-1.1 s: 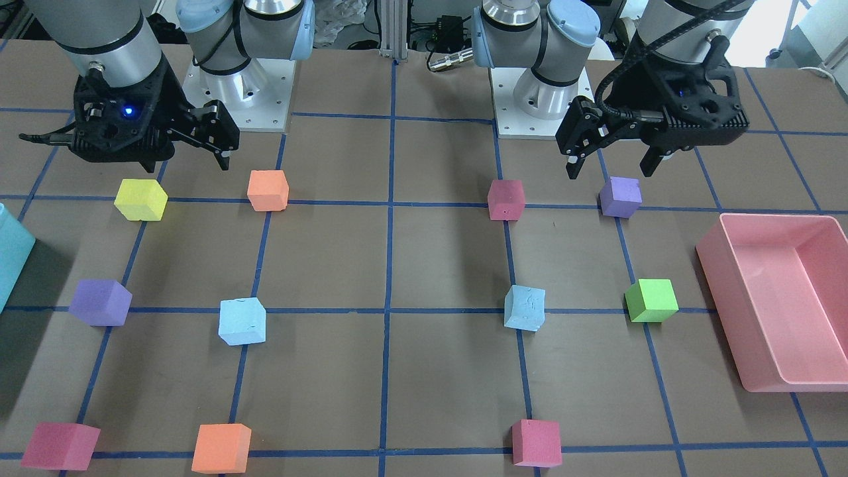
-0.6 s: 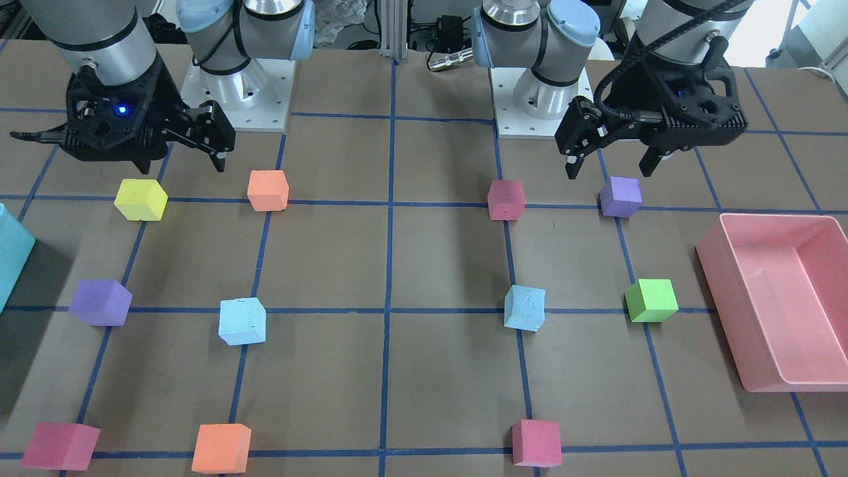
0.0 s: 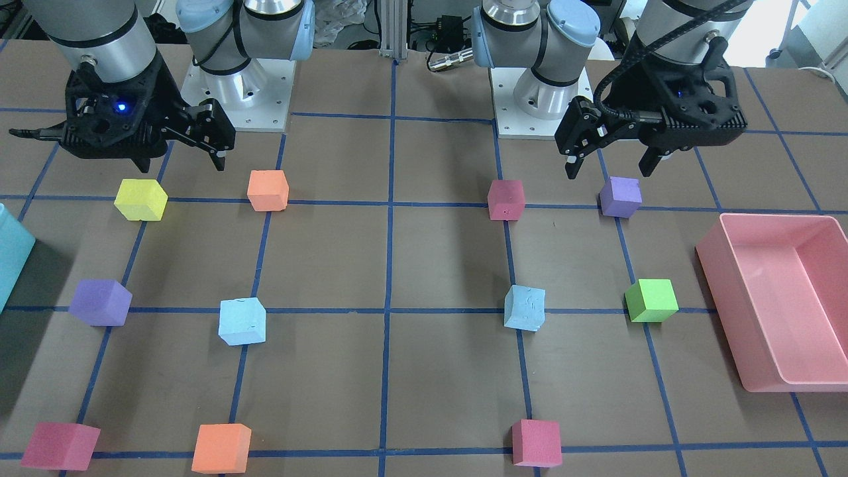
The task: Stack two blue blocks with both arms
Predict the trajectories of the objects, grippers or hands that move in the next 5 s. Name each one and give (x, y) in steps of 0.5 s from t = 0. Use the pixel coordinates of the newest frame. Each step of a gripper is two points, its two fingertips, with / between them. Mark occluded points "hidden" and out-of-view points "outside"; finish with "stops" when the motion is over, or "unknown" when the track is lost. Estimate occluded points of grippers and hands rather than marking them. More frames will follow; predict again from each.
light blue block: (242, 321) (242, 321) (242, 321) (242, 321) (242, 321) (242, 321) (242, 323) (247, 331) (299, 351) (346, 367) (360, 366)
robot's left gripper: (640, 172)/(572, 174) (639, 172)/(572, 174) (636, 173)/(569, 176) (634, 173)/(568, 176) (634, 174)/(567, 176) (635, 172)/(568, 174) (635, 172)/(568, 174) (632, 178)/(566, 180) (613, 231)/(552, 229) (579, 278)/(527, 273) (567, 290)/(518, 286)
robot's right gripper: (220, 168)/(151, 169) (220, 167)/(151, 168) (219, 182)/(152, 182) (222, 275)/(157, 276) (247, 310)/(189, 314) (265, 312)/(213, 317) (267, 315)/(220, 319) (254, 324)/(223, 327) (297, 346)/(264, 347) (368, 362)/(336, 360) (392, 367)/(361, 365)

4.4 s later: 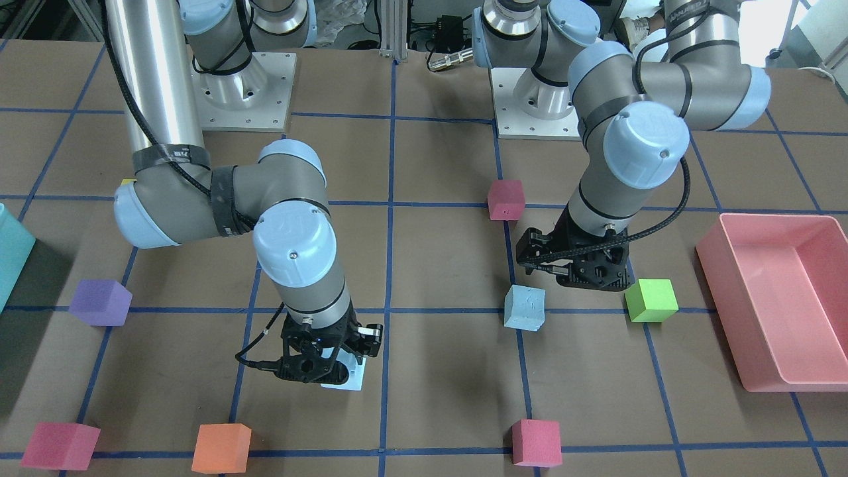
light blue block: (343, 367) (357, 367) (371, 366) (382, 366) (382, 366) (382, 366) (382, 366) (382, 366) (382, 366) hidden hidden
light blue block: (525, 307) (525, 307) (525, 307) (525, 308) (528, 312) (531, 316) (510, 327) (462, 338) (402, 349) (384, 353) (381, 355)
robot's left gripper: (584, 274)/(531, 269) (568, 288)/(519, 284) (562, 303)/(514, 299) (555, 306)/(509, 302) (547, 306)/(513, 303) (544, 309)/(519, 307) (536, 320)/(511, 320) (460, 329)/(433, 330) (419, 337)/(392, 337) (402, 350)/(375, 349) (396, 353)/(368, 351)
robot's right gripper: (359, 360)/(327, 358) (391, 366)/(360, 364) (392, 366)/(362, 365) (397, 361)/(367, 360) (401, 360)/(370, 359) (410, 364)/(357, 362) (322, 353)/(259, 347) (232, 277)/(163, 265) (222, 223)/(151, 213) (213, 214)/(140, 205) (218, 211)/(145, 203)

